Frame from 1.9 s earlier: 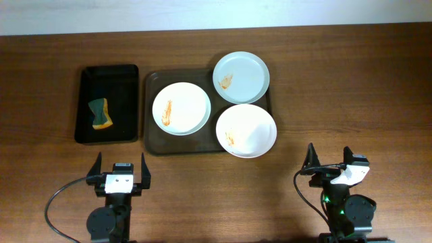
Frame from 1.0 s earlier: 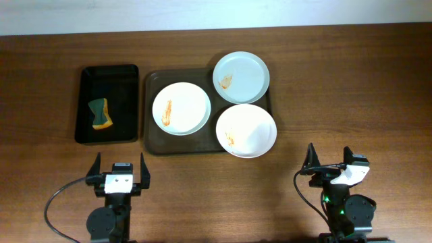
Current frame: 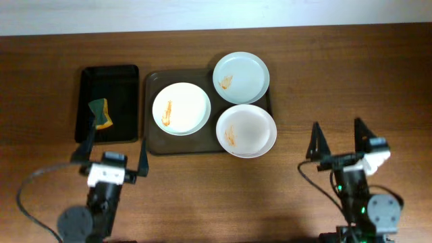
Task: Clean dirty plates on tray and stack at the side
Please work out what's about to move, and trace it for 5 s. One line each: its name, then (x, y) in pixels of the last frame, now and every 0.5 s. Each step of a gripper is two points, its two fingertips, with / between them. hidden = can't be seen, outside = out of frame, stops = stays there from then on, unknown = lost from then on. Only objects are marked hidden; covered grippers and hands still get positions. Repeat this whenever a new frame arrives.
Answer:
green and yellow sponge: (101, 113) (101, 113) (101, 113) (101, 113) (101, 113) (101, 113) (101, 114) (133, 101) (173, 106) (171, 98) (180, 117)
robot's left gripper: (97, 126)/(142, 134) (110, 66)/(146, 77) (118, 83)/(150, 78) (82, 92)/(116, 82) (84, 98)/(118, 88) (82, 112)/(113, 102) (89, 121)/(112, 111) (113, 108)/(113, 108) (172, 108)/(172, 108) (168, 99)/(168, 99) (181, 120)/(181, 120)
robot's right gripper: (316, 122)/(354, 117) (280, 75)/(309, 71) (233, 83)/(264, 82) (204, 100)/(217, 100) (204, 114)/(206, 114) (204, 109)/(206, 109) (204, 109)/(204, 109) (205, 110)/(205, 110) (210, 108)/(210, 108) stops

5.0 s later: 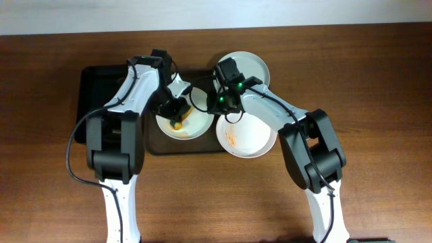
green and yellow sponge: (180, 117) (166, 96) (184, 102) (173, 108) (162, 113) (161, 98) (160, 83) (152, 69) (146, 63) (145, 61) (144, 59)
cream white plate: (185, 113) (182, 105) (186, 109) (183, 112) (180, 115) (180, 114) (181, 113) (186, 112) (185, 112) (192, 94) (205, 78)
robot's left gripper: (181, 120)/(181, 120) (163, 97)/(163, 97) (183, 104)/(183, 104) (177, 119)/(177, 119) (158, 117)/(158, 117) (167, 109)/(167, 109) (185, 108)/(185, 108) (146, 67)/(146, 67) (147, 67)/(147, 67) (147, 64)/(147, 64) (145, 63)/(145, 63)
robot's right gripper: (211, 107)/(211, 107) (209, 108)/(209, 108) (212, 106)/(213, 106) (209, 108)/(209, 108) (208, 108)/(208, 108) (209, 107)/(209, 107) (209, 107)/(209, 107) (218, 98)/(219, 98) (207, 111)/(217, 111) (225, 85)/(225, 85) (217, 75)/(217, 75)

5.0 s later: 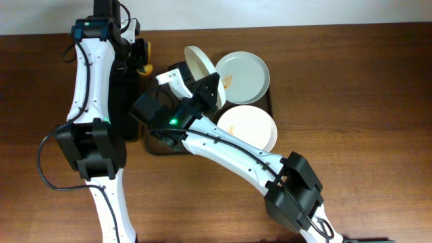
green and yellow sponge: (144, 59) (144, 59) (144, 58) (151, 61) (151, 61) (151, 61) (155, 71) (170, 112) (166, 109) (194, 111) (179, 119)
cream white plate: (205, 78) (269, 73) (318, 106) stops
pale pink plate: (246, 132) (246, 132) (246, 132) (246, 132) (229, 148) (190, 123) (186, 118) (185, 114) (182, 112) (188, 110) (185, 118)
robot's left gripper: (145, 63)/(145, 63) (145, 63)/(145, 63) (144, 61)/(144, 61) (149, 62)/(149, 62) (150, 65)/(150, 65) (150, 64)/(150, 64) (153, 65)/(153, 65) (174, 120)/(174, 120) (164, 109)/(164, 109) (194, 112)/(194, 112) (177, 123)/(177, 123)
robot's right gripper: (217, 75)/(217, 75) (298, 71)/(298, 71) (339, 118)/(347, 124) (273, 127)/(284, 129) (258, 148)/(258, 148) (207, 118)/(223, 118) (213, 118)/(213, 118) stops

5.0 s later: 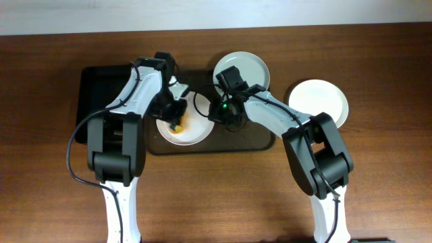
green and yellow sponge: (179, 119) (171, 103) (177, 99) (173, 90) (164, 79) (156, 70) stops
pale pink plate: (185, 118) (184, 114) (186, 112) (193, 105) (204, 97) (214, 88) (240, 85) (320, 105) stops
pale blue plate: (241, 78) (241, 78) (241, 78) (241, 78) (241, 78) (241, 78) (241, 78) (238, 80) (226, 93) (213, 105) (202, 113)
robot's left gripper: (177, 123)/(177, 123) (168, 107)/(168, 107) (190, 113)/(190, 113) (166, 112)/(166, 112) (154, 74)/(154, 74) (156, 73)/(156, 73) stops
robot's right gripper: (213, 118)/(213, 118) (212, 117)/(212, 118) (213, 117)/(214, 117) (212, 118)/(212, 118) (224, 120)/(224, 120) (243, 91)/(244, 91) (284, 82)/(284, 82) (333, 108)/(349, 118) (256, 101)/(258, 103) (227, 89)/(238, 86) (228, 109)/(228, 109)

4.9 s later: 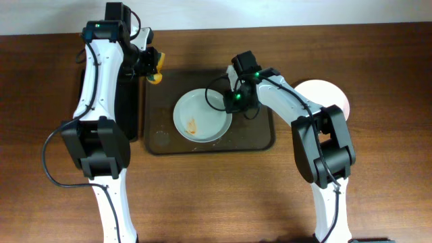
green and yellow sponge: (156, 68) (171, 77) (178, 82) (183, 102) (183, 104) (193, 100) (189, 102) (180, 100) (179, 98) (179, 95) (165, 68)
pale blue plate: (203, 115) (201, 105) (198, 103) (197, 106) (198, 100) (200, 98) (199, 104) (195, 106) (195, 105) (200, 107) (214, 107)
robot's left gripper: (156, 71)/(156, 71) (168, 73)/(168, 73) (179, 83)/(179, 83) (188, 100)/(188, 100) (186, 97)/(186, 97) (192, 90)/(192, 90) (189, 90)/(189, 90) (199, 110)/(199, 110) (170, 105)/(170, 105) (188, 105)/(188, 105) (167, 71)/(167, 71)
robot's right gripper: (228, 108)/(228, 108) (230, 98)/(234, 99) (225, 102)/(228, 102) (224, 105)/(224, 105) (227, 103)/(227, 103) (228, 102)/(228, 102) (227, 102)/(227, 102) (226, 104)/(226, 104) (220, 106)/(220, 106) (226, 104)/(226, 104) (246, 94)/(246, 94)

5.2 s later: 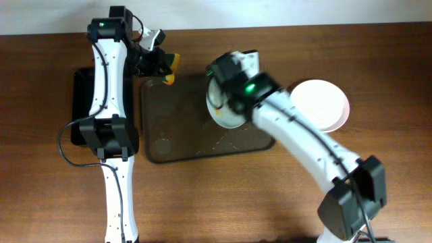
green and yellow sponge: (171, 69) (170, 69) (169, 69) (169, 68) (173, 69) (174, 70) (157, 81) (135, 96) (112, 112) (106, 116) (106, 116)
pale blue plate: (228, 100) (263, 92) (295, 95) (319, 105) stops
robot's left gripper: (171, 71)/(171, 71) (171, 72)/(171, 72) (169, 71)/(169, 71) (170, 71)/(170, 71) (175, 72)/(175, 72) (175, 72)/(175, 72) (163, 59)/(163, 59) (103, 115)/(103, 115) (75, 84)/(111, 71) (82, 82)/(118, 70) (82, 82)/(118, 70)
robot's right gripper: (255, 88)/(255, 88) (247, 84)/(247, 84) (353, 106)/(353, 106) (288, 84)/(305, 86) (264, 107)/(274, 106) (270, 112)/(271, 112) (264, 82)/(285, 83) (261, 78)/(286, 78) (273, 71)/(309, 70) (320, 100)/(367, 98) (305, 128)/(344, 121)

